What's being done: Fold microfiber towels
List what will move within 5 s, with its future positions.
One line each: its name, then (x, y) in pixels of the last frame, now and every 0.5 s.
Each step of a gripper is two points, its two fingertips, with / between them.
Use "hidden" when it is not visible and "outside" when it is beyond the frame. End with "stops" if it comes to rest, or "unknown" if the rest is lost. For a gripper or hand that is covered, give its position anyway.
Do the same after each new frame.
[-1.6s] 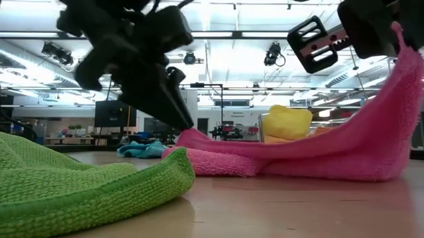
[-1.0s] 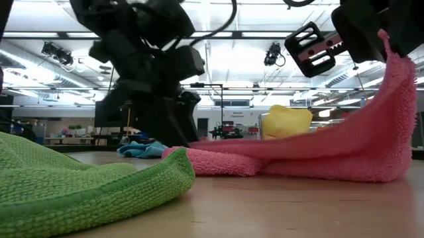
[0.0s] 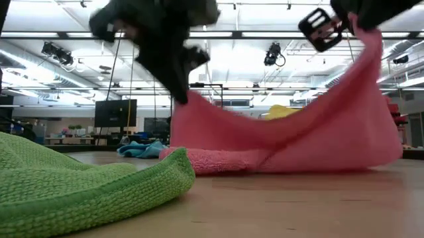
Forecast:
pink microfiber towel: (295, 136) (293, 125) (292, 114) (309, 149) (318, 168) (318, 168) (319, 168) (298, 139) (304, 148) (314, 152) (315, 152)
robot's left gripper: (185, 107)/(184, 107) (183, 36)/(181, 34) (173, 34)/(171, 32) (177, 72)/(176, 71) (191, 116)/(165, 106) (244, 105)/(212, 75) (242, 145)/(219, 134) (219, 74)/(216, 71) (189, 93)/(188, 92) (206, 141)/(205, 141) (198, 152)/(197, 153)
robot's right gripper: (363, 29)/(361, 31) (409, 20)/(406, 21) outside outside outside (421, 98)/(418, 99) (413, 96)/(411, 97) (419, 90)/(417, 91) (395, 92)/(394, 93) (356, 116)/(355, 116) (352, 115)/(351, 115)

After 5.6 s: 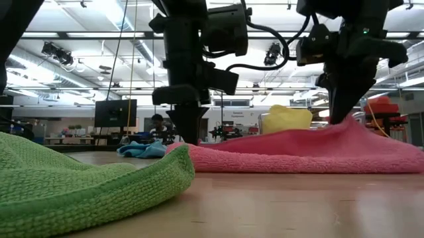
pink microfiber towel: (303, 153) (300, 156) (297, 159) (297, 159) (302, 162) (302, 162) (302, 162) (302, 163) (299, 163) (296, 163) (295, 163)
robot's left gripper: (194, 151)/(193, 151) (194, 151)/(194, 152) (194, 161)/(194, 163) (195, 158)/(195, 162) (196, 144)/(196, 148) (226, 137)/(228, 139) (216, 147)/(215, 149) (221, 156)/(217, 157) (217, 145)/(212, 144) (198, 177)/(191, 178) (198, 141)/(194, 140)
robot's right gripper: (336, 124)/(336, 124) (346, 140)/(343, 140) (360, 146)/(355, 144) (347, 122)/(340, 123) (340, 146)/(333, 148) (340, 151)/(335, 153) (340, 148)/(333, 150) (348, 147)/(338, 147) (349, 148)/(339, 148) (348, 147)/(338, 148) (344, 147)/(335, 146)

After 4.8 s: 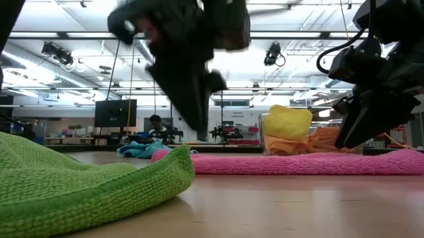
pink microfiber towel: (295, 163) (291, 163) (285, 161) (296, 162) (326, 168) (330, 170) (335, 172) (341, 174) (356, 178) (363, 174) (357, 169)
robot's left gripper: (199, 141)/(193, 139) (184, 171)/(181, 172) (190, 152)/(190, 152) (190, 122)/(189, 123) (189, 121)/(188, 122) (189, 121)/(188, 122) (186, 120)/(185, 120) (213, 104)/(212, 104) (213, 101)/(212, 101) (206, 98)/(204, 97) (205, 98)/(204, 98)
robot's right gripper: (348, 147)/(338, 148) (341, 147)/(333, 146) (334, 146)/(330, 144) (359, 166)/(349, 163) outside outside outside/(422, 175) outside outside outside (407, 134)/(407, 134)

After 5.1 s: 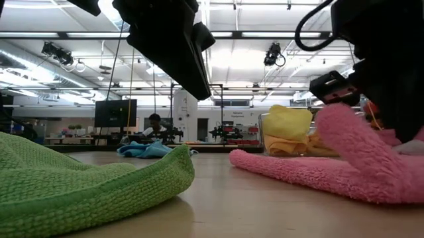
pink microfiber towel: (354, 168) (351, 167) (348, 171) (348, 171) (347, 171) (347, 171) (351, 172) (373, 177) (395, 182) (408, 185) (409, 185)
robot's left gripper: (206, 98)/(204, 98) (206, 98)/(204, 98) (206, 98)/(204, 98) (207, 99)/(205, 98) (209, 103)/(207, 103) (206, 104)/(205, 104) (206, 104)/(205, 104) (209, 103)/(207, 103) (199, 106)/(198, 106) (200, 110)/(198, 110) (200, 110)/(199, 110)
robot's right gripper: (404, 138)/(403, 138) (381, 146)/(371, 146) outside/(368, 130) outside/(386, 107) outside/(368, 122) outside/(357, 153) outside/(367, 183) outside/(416, 197) outside outside outside

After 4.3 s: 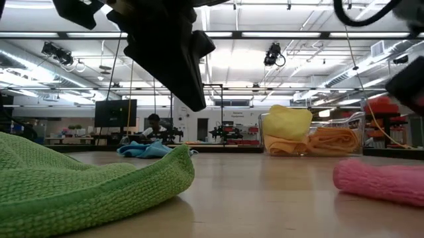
pink microfiber towel: (407, 185) (409, 185) (410, 185) (411, 185) (411, 185) (409, 184) (407, 182) (404, 180) (396, 167) (389, 165) (382, 163)
robot's right gripper: outside outside outside outside outside outside/(381, 173) outside outside outside/(421, 129) (387, 143)/(384, 143) (377, 172)/(360, 171)

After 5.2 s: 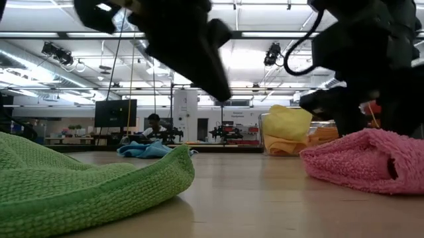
pink microfiber towel: (379, 163) (379, 163) (379, 162) (381, 160) (380, 158) (374, 160) (371, 161) (368, 161) (365, 160) (363, 154) (361, 153)
robot's left gripper: (223, 102)/(220, 102) (278, 124)/(270, 132) (304, 142)/(296, 155) (319, 163)/(316, 176) (330, 134)/(330, 138) (313, 151)/(313, 153) (303, 134)/(302, 148) (269, 139)/(263, 151) (250, 121)/(245, 129) (255, 114)/(252, 120) (300, 111)/(301, 118)
robot's right gripper: (388, 161)/(354, 162) (382, 88)/(345, 101) (413, 108)/(374, 116) (417, 116)/(381, 122) (417, 115)/(381, 121) (395, 113)/(365, 118) (393, 141)/(365, 145) (386, 180)/(357, 179) (383, 183)/(381, 182) (356, 126)/(356, 126) (351, 155)/(351, 155)

